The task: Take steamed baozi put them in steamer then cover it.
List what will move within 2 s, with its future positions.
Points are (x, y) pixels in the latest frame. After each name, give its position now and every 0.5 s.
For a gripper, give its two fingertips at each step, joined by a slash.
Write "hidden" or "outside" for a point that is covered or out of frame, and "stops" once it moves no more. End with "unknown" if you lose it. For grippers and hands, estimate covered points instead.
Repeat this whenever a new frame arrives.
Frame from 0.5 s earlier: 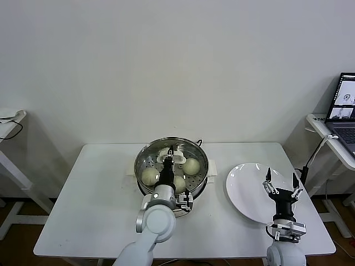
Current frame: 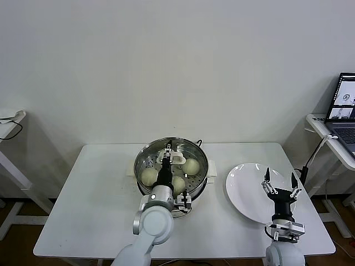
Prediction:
robot's left gripper: (171, 141)/(171, 151) (160, 143)/(163, 160) (138, 147)/(153, 164) (100, 158)/(125, 166) (92, 165)/(118, 170)
robot's right gripper: (295, 174)/(271, 168) (292, 171)/(268, 166) (287, 173)/(263, 169) (279, 180)/(257, 176) (276, 185)/(254, 181)

